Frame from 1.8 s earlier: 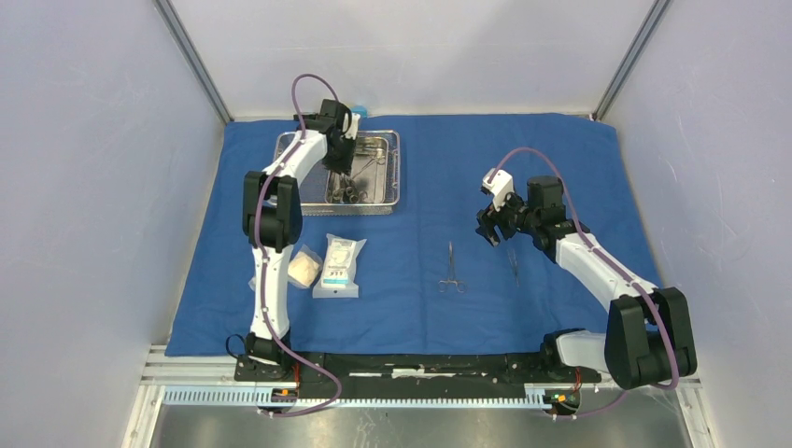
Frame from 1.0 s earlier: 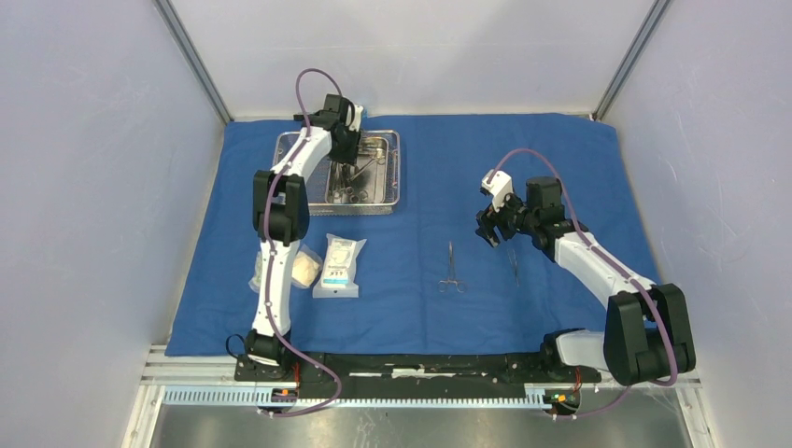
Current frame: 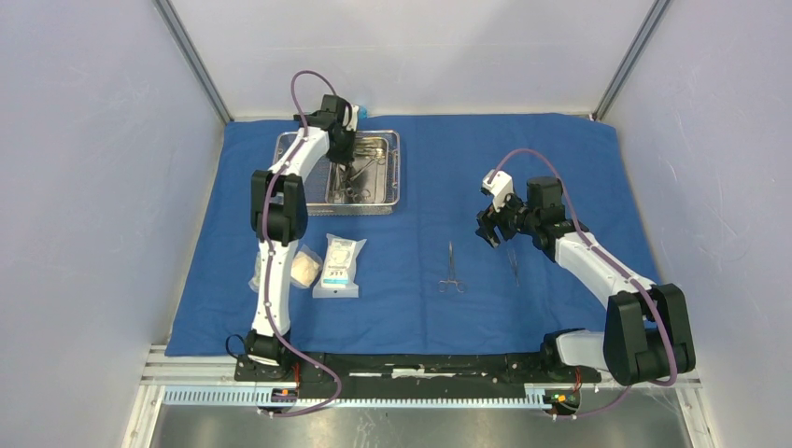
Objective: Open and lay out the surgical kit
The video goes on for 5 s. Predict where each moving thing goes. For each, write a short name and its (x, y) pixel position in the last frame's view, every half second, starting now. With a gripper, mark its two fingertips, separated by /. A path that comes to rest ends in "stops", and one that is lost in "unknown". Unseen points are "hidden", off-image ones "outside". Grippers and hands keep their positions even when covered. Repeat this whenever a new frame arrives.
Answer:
metal tweezers: (343, 178) (343, 177) (343, 175) (348, 175) (367, 174) (398, 192) (410, 204) stops
robot's left gripper: (350, 165)/(351, 165) (349, 169)/(351, 169) (350, 160)/(351, 161) (351, 169)/(353, 169) (370, 169)/(371, 169) (401, 194)/(401, 195) (412, 203)/(412, 203) (415, 206)/(416, 207) (416, 207)/(417, 208) (416, 207)/(417, 207) (411, 203)/(411, 204)
robot's right gripper: (476, 231)/(493, 211) (476, 231)/(492, 212) (472, 231)/(488, 212) (445, 212)/(460, 193) (422, 191)/(436, 175) (417, 200)/(427, 184) (419, 202)/(426, 185) (419, 199)/(424, 188) (420, 199)/(423, 191) (420, 205)/(423, 194) (423, 199)/(429, 192)

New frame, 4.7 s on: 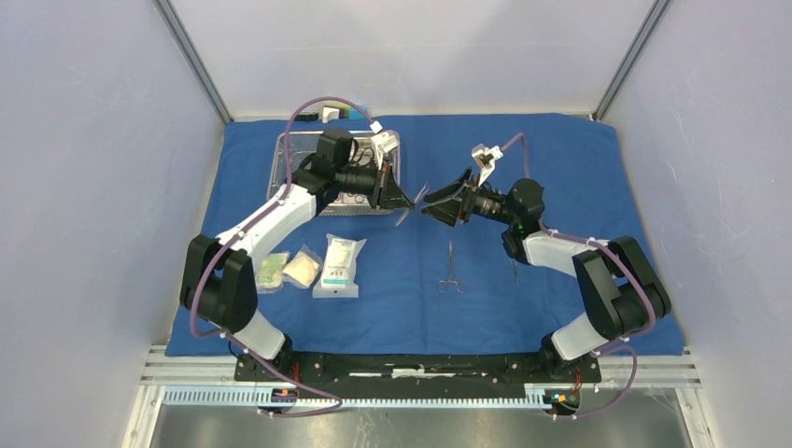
metal tweezers: (411, 205) (415, 203) (419, 201) (421, 199) hidden hidden (437, 208) (428, 218) stops
robot's left gripper: (413, 204)/(414, 205) (410, 206)/(411, 206) (410, 206)/(411, 207) (418, 207)/(419, 208) (419, 208)/(420, 209) (420, 209)/(421, 211) (417, 207)/(425, 218) (404, 196)/(418, 222) (415, 223)/(419, 239) (422, 229)/(423, 234) (423, 231)/(423, 231)
robot's right gripper: (420, 208)/(425, 197) (425, 195)/(432, 190) (429, 198)/(438, 196) (428, 199)/(435, 199) (426, 198)/(431, 198) (425, 199)/(426, 199) (428, 199)/(428, 199) (434, 203)/(434, 203) stops

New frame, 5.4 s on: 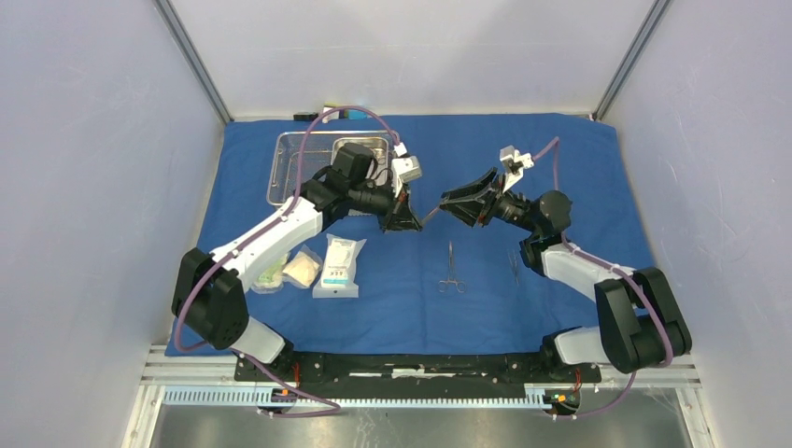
metal tweezers: (429, 217) hidden hidden hidden hidden hidden (445, 216) (446, 224) stops
robot's left gripper: (422, 227)/(422, 227) (412, 208)/(412, 208) (411, 199)/(411, 199) (414, 204)/(414, 204) (416, 206)/(416, 206) (411, 204)/(423, 227) (410, 201)/(421, 225) (429, 234)/(432, 252) (436, 245)/(436, 252) stops
robot's right gripper: (440, 203)/(443, 193) (443, 194)/(453, 188) (442, 194)/(448, 191) (437, 195)/(442, 193) (437, 193)/(437, 193) (448, 187)/(448, 187) (451, 215)/(451, 215) (451, 219)/(451, 219) (451, 221)/(451, 221) (451, 221)/(451, 221) (451, 220)/(453, 212)

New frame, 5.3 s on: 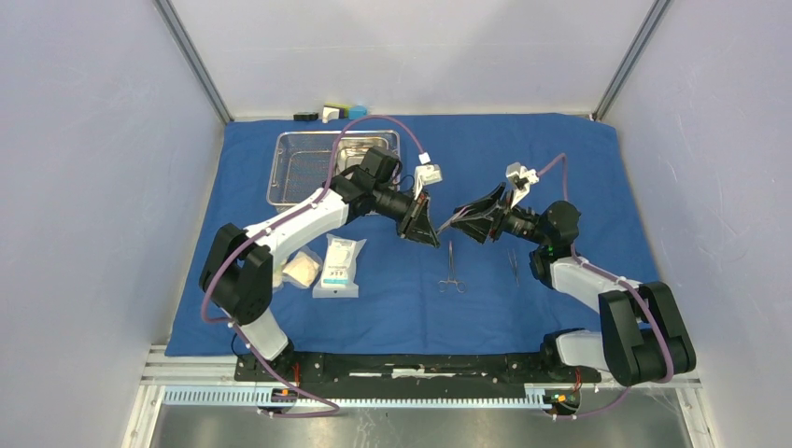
metal tweezers: (450, 222) (450, 210) (450, 205) (450, 200) (450, 197) (451, 198) (452, 198) (455, 203) (470, 213) (495, 227) (512, 249)
robot's left gripper: (439, 243)/(440, 245) (440, 233)/(441, 234) (436, 224)/(438, 225) (434, 222)/(436, 223) (434, 221)/(436, 222) (436, 222)/(437, 223) (437, 223)/(439, 225) (436, 223)/(440, 227) (418, 208)/(432, 221) (399, 192)/(418, 209) (395, 188)/(417, 207)
robot's right gripper: (450, 221)/(455, 209) (449, 215)/(456, 203) (445, 200)/(452, 197) (444, 199)/(448, 199) (446, 198)/(449, 198) (446, 198)/(449, 198) (447, 197)/(448, 198) (449, 197)/(449, 197) (469, 198)/(469, 197) (493, 215)/(494, 215) (503, 240)/(504, 239)

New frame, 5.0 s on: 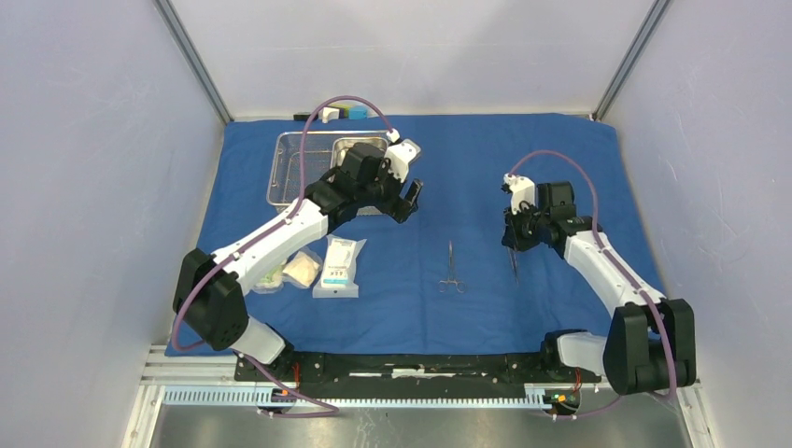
metal tweezers: (514, 251) (523, 260) (527, 265) (528, 266) (525, 263) stops
robot's right gripper: (503, 241)/(504, 240) (516, 249)/(517, 248) (520, 253)/(522, 253) (522, 254)/(524, 253) (521, 256)/(525, 255) (521, 257)/(526, 257) (523, 255)/(527, 255) (524, 261)/(527, 260) stops

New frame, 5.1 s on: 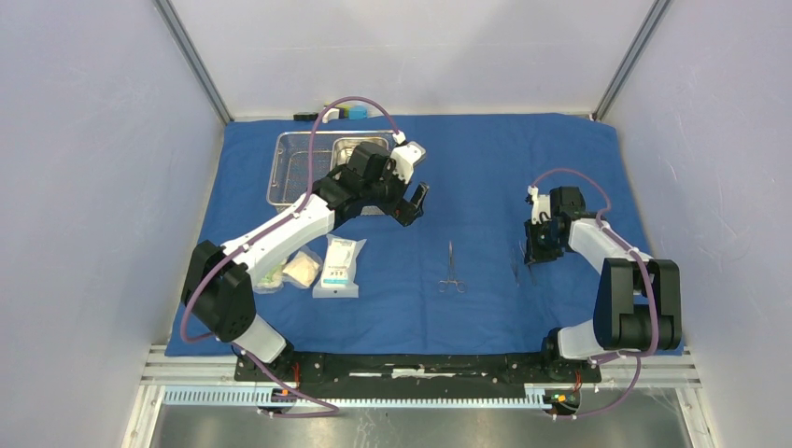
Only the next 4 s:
robot's left gripper: (398, 192)/(422, 212) (398, 192)/(422, 213) (398, 192)/(422, 213) (381, 177)/(407, 194) (351, 167)/(379, 174) (342, 179)/(370, 177) (341, 188)/(369, 184) (347, 189)/(369, 187) (352, 187)/(363, 186)
robot's right gripper: (526, 261)/(528, 261) (524, 261)/(527, 261) (521, 258)/(529, 258) (511, 227)/(533, 224) (508, 196)/(529, 189) (501, 206)/(521, 195) (501, 208)/(519, 195) (497, 213)/(514, 202) (498, 214)/(515, 204)

